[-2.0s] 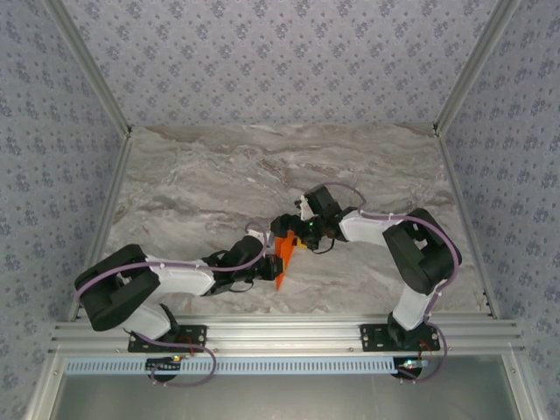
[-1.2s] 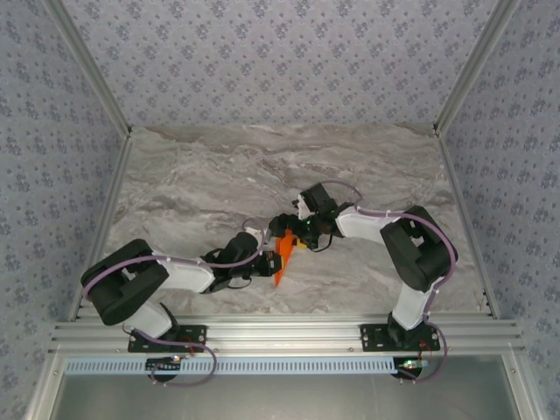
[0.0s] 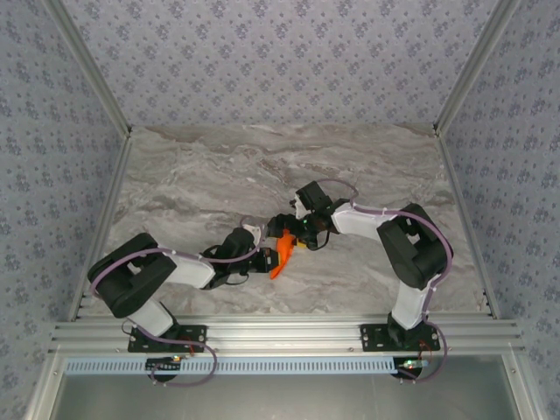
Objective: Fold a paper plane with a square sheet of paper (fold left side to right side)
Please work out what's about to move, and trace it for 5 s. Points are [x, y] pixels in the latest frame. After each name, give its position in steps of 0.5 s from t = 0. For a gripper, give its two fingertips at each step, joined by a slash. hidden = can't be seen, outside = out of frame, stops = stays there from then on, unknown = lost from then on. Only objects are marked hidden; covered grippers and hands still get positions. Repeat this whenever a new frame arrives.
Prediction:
orange paper plane: [283, 250] [286, 251] [289, 251] [294, 253] [300, 257] stops
robot's left gripper: [279, 259]/[279, 259] [282, 260]/[282, 260] [287, 261]/[287, 261] [291, 261]/[291, 261] [295, 269]/[295, 269] stops
robot's right gripper: [269, 237]/[293, 245] [271, 237]/[295, 244] [274, 235]/[298, 242] [276, 234]/[299, 242] [290, 234]/[313, 243] [311, 240]/[320, 243] [305, 255]/[309, 256] [298, 251]/[301, 251] stops

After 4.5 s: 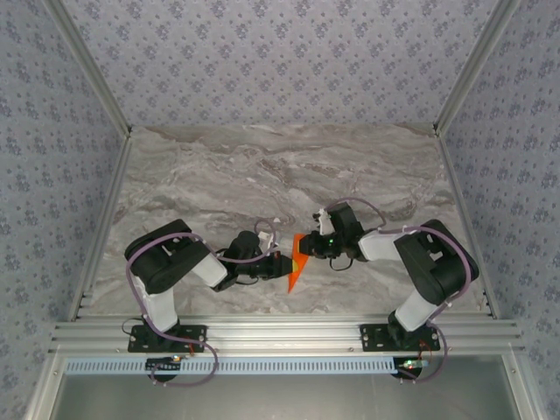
robot's left gripper: [297, 268]/[297, 268] [295, 268]/[296, 268] [288, 266]/[291, 265] [302, 272]/[304, 272] [300, 276]/[302, 275] [299, 278]/[301, 278] stops
robot's right gripper: [297, 249]/[300, 250] [298, 251]/[301, 251] [298, 251]/[300, 251] [298, 251]/[300, 252] [298, 251]/[300, 252] [298, 251]/[300, 252] [299, 251]/[300, 252] [295, 248]/[296, 248] [296, 264]/[296, 264] [297, 262]/[298, 262] [306, 249]/[307, 249]

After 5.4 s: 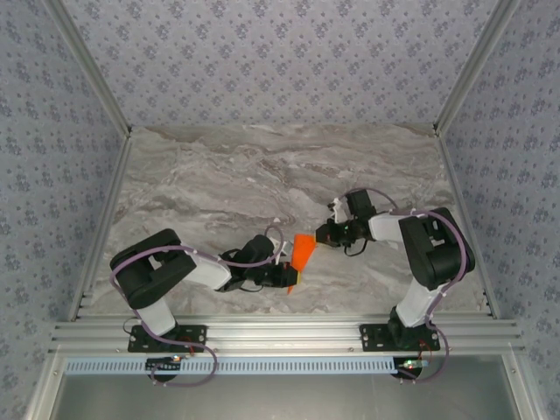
robot's left gripper: [298, 280]/[298, 280] [298, 280]/[298, 280] [295, 282]/[295, 282] [296, 276]/[296, 276] [295, 282]/[296, 282] [292, 286]/[294, 286] [291, 287]/[292, 287] [290, 287]/[291, 287] [289, 288]/[290, 288] [288, 289]/[289, 289] [285, 293]/[285, 293]
robot's right gripper: [314, 240]/[314, 240] [329, 226]/[329, 226] [301, 248]/[302, 248] [299, 252]/[299, 252] stops

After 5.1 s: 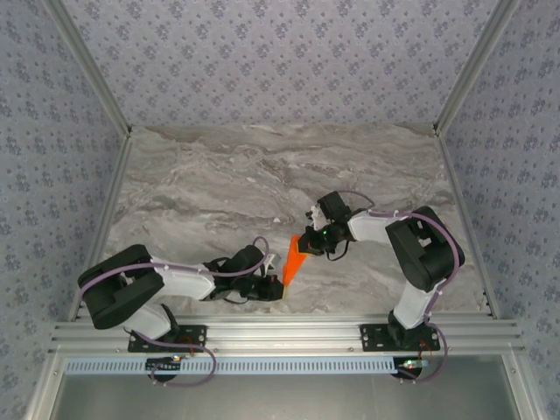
robot's left gripper: [283, 295]/[283, 295] [284, 287]/[284, 287] [294, 277]/[294, 277] [292, 281]/[292, 281] [291, 288]/[291, 288] [274, 299]/[275, 299] [242, 252]/[256, 252] [227, 240]/[244, 239] [223, 241]/[240, 239] [218, 241]/[235, 239] [211, 240]/[241, 239]
robot's right gripper: [299, 252]/[299, 252] [299, 252]/[299, 252] [299, 252]/[299, 252] [299, 252]/[299, 253] [299, 253]/[300, 253] [299, 253]/[300, 253] [304, 228]/[324, 228] [287, 256]/[311, 253] [302, 252]/[302, 252] [312, 255]/[316, 255] [302, 255]/[324, 252]

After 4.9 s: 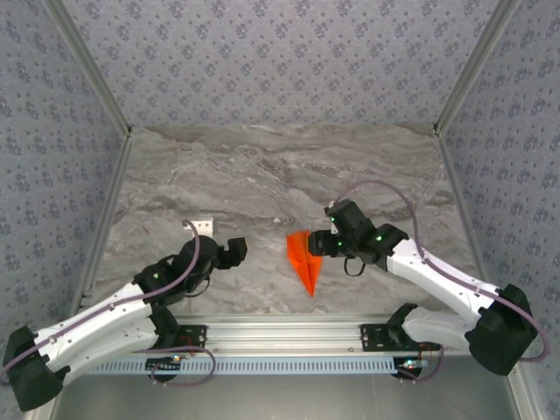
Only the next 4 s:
orange paper plane: [305, 257] [305, 257] [306, 256] [308, 236] [309, 190] [307, 194] stops
robot's left gripper: [212, 241]/[240, 239] [211, 239]/[240, 238] [208, 239]/[238, 238] [207, 240]/[236, 238] [210, 241]/[239, 241] [207, 233]/[238, 232] [155, 221]/[184, 206] [145, 223]/[177, 215] [158, 210]/[188, 208]
robot's right gripper: [312, 245]/[330, 244] [298, 275]/[319, 270] [300, 272]/[311, 269] [307, 250]/[308, 250] [307, 199]/[307, 199] [302, 203]/[313, 202] [338, 201]/[371, 202] [380, 219]/[411, 226] [369, 204]/[399, 204]

